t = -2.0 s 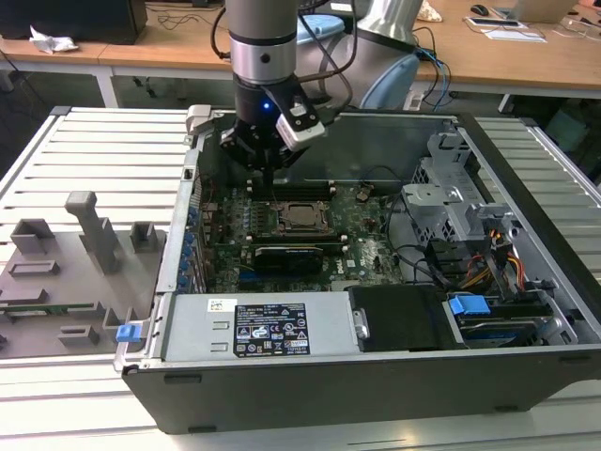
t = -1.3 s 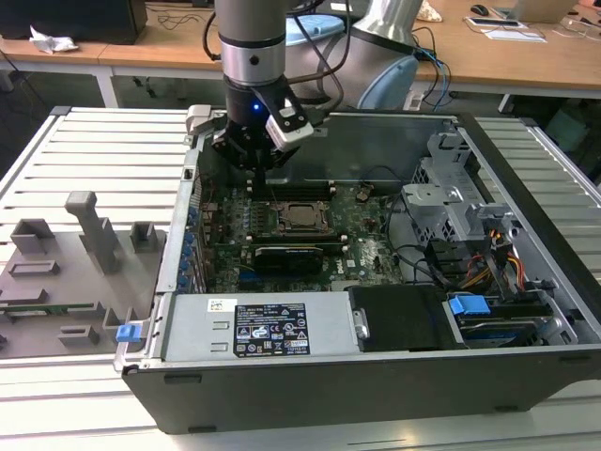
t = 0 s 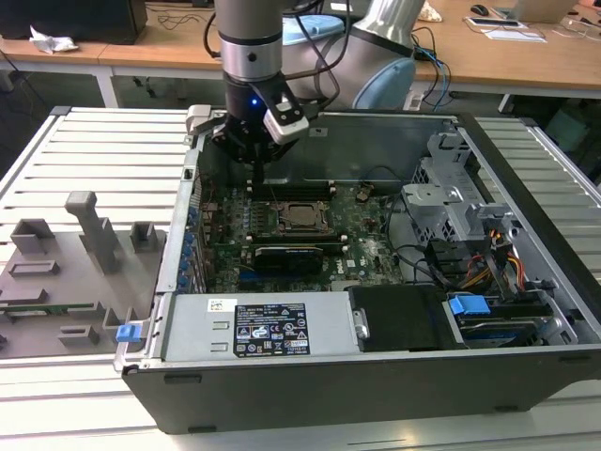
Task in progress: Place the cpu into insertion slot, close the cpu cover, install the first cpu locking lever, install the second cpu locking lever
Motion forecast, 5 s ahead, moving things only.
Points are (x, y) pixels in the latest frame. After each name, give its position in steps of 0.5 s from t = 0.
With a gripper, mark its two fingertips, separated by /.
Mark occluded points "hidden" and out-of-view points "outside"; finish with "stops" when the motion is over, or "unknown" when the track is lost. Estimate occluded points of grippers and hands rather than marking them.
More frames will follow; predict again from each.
first metal cpu locking lever: (273, 193) (275, 192) (283, 193) (295, 194) stops
gripper: (256, 189)/(256, 189) (261, 189)/(260, 189) (267, 189)/(266, 189) (274, 190)/(274, 190) (278, 190)/(278, 190) (283, 190)/(282, 190) (284, 190)/(284, 190) (284, 190)/(284, 190) (285, 191)/(284, 191) (288, 195)/(288, 195) (294, 197)/(293, 197)

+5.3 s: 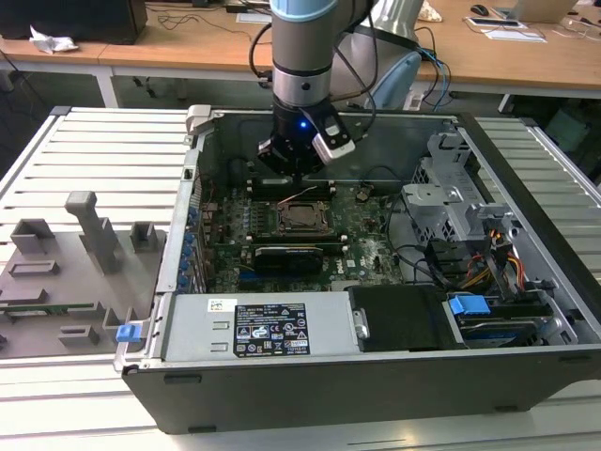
gripper: (294, 198)/(294, 198) (296, 197)/(296, 197) (299, 198)/(299, 198) (303, 199)/(302, 199) (306, 200)/(305, 200) (306, 201)/(306, 201) stops

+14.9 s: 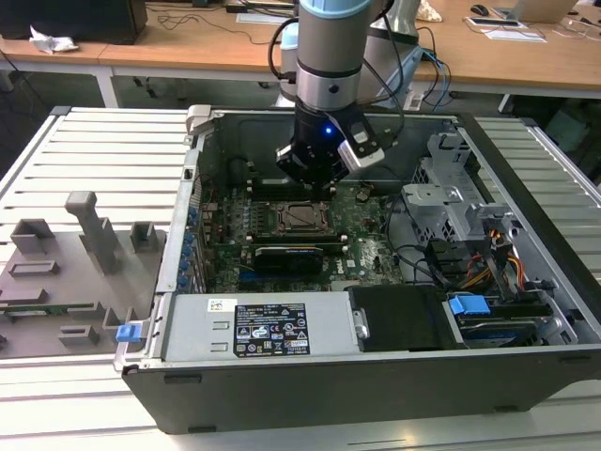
gripper: (314, 206)/(313, 206) (313, 210)/(313, 210) (314, 214)/(314, 214) (314, 217)/(314, 218) (313, 222)/(313, 222) (311, 226)/(311, 226) (311, 228)/(311, 228) (311, 230)/(311, 230) (306, 231)/(306, 231) (300, 233)/(299, 233) (292, 237)/(292, 237)

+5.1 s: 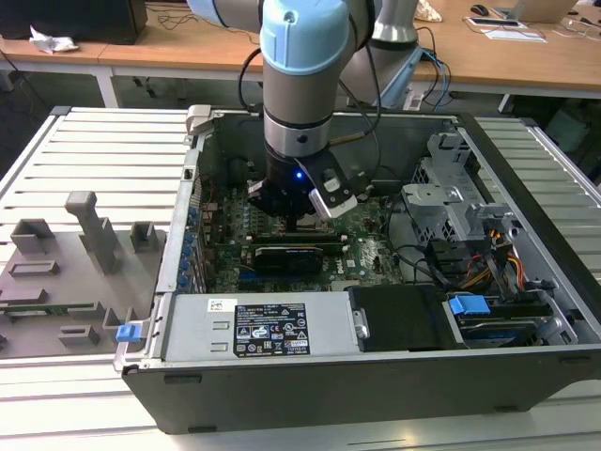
gripper: (291, 237)/(290, 237) (287, 239)/(287, 239) (283, 239)/(283, 239) (278, 240)/(278, 240) (276, 241)/(276, 241) stops

